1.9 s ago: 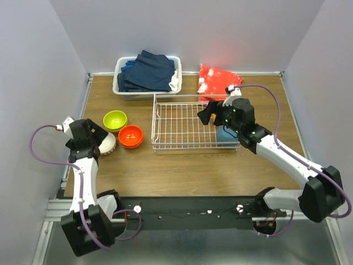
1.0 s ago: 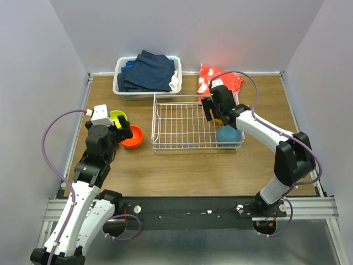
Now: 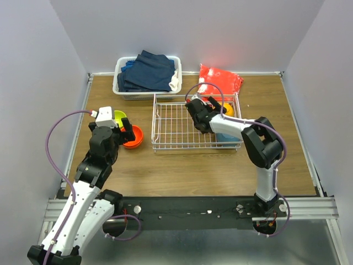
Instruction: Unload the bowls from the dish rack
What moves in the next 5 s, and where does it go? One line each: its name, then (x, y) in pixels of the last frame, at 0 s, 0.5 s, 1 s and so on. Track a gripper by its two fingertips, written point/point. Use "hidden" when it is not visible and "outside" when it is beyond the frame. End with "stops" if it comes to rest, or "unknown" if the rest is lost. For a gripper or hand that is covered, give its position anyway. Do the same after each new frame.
yellow-orange bowl: (222, 113) (222, 113) (219, 111) (216, 109) (201, 109) (181, 117) (173, 120) (167, 121) (157, 122) (141, 130) (137, 154)
robot's left gripper: (110, 127)/(130, 125) (110, 128)/(130, 125) (110, 128)/(130, 125) (113, 128)/(133, 126) (123, 125)/(142, 125) (137, 123)/(154, 123) (150, 121)/(165, 122) (161, 119)/(161, 119) (148, 121)/(148, 121) (129, 128)/(129, 128) (124, 157)/(124, 157)
robot's right gripper: (214, 119)/(225, 109) (213, 119)/(222, 109) (209, 119)/(218, 109) (205, 114)/(216, 106) (192, 109)/(206, 103) (181, 116)/(192, 112) (175, 120)/(183, 116) (174, 122)/(180, 119) (175, 121)/(182, 117) (181, 120)/(192, 115) (189, 118)/(202, 113)

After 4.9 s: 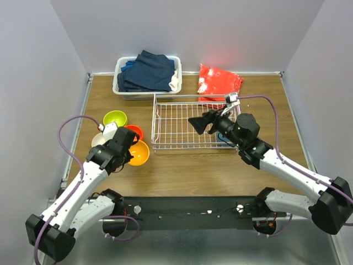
blue bowl: (228, 136) (228, 136) (228, 136) (228, 136) (228, 135) (228, 131) (227, 123) (225, 116) hidden (227, 112) (227, 111)
robot's left gripper: (124, 157)/(124, 157) (128, 164)/(129, 163) (121, 162)/(133, 153) (106, 141)/(124, 133) (98, 135)/(116, 128) (99, 135)/(118, 128) stops
robot's right gripper: (189, 118)/(202, 113) (194, 116)/(208, 112) (196, 116)/(213, 113) (205, 128)/(223, 126) (206, 130)/(224, 130) (208, 118)/(225, 119) (205, 109)/(221, 110) (209, 110)/(225, 108) (216, 121)/(229, 110) (218, 124)/(228, 111) (219, 122)/(227, 111)

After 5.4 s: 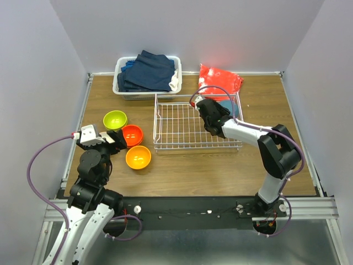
blue bowl: (227, 110) (224, 110) hidden (178, 106) (161, 118) (159, 122) (159, 129) (170, 159) (169, 173) stops
robot's left gripper: (101, 134)/(120, 129) (102, 134)/(122, 129) (110, 132)/(128, 129) (125, 125)/(143, 126) (134, 119)/(151, 120) (151, 119)/(151, 119) (147, 125)/(147, 125) (161, 159)/(161, 159) (158, 172)/(158, 172) (153, 170)/(161, 171) (137, 149)/(157, 150)
robot's right gripper: (220, 117)/(226, 109) (216, 116)/(224, 109) (203, 108)/(213, 103) (178, 111)/(186, 106) (170, 120)/(172, 116) (170, 125)/(171, 121) (177, 121)/(184, 112) (196, 116)/(212, 111) (203, 115)/(219, 110) (206, 115)/(224, 111) (233, 108)/(253, 110)

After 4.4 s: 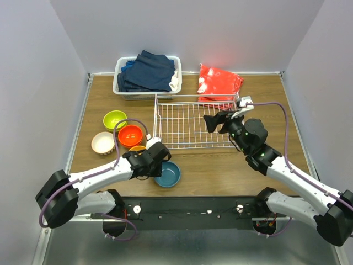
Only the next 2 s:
robot's left gripper: (153, 172)/(160, 172) (144, 153)/(162, 154) (98, 142)/(119, 139) (79, 150)/(99, 145) (73, 152)/(91, 146)
robot's right gripper: (205, 115)/(222, 111) (224, 109)/(244, 109) (267, 113)/(288, 120) (286, 124)/(306, 132) (289, 129)/(309, 137)

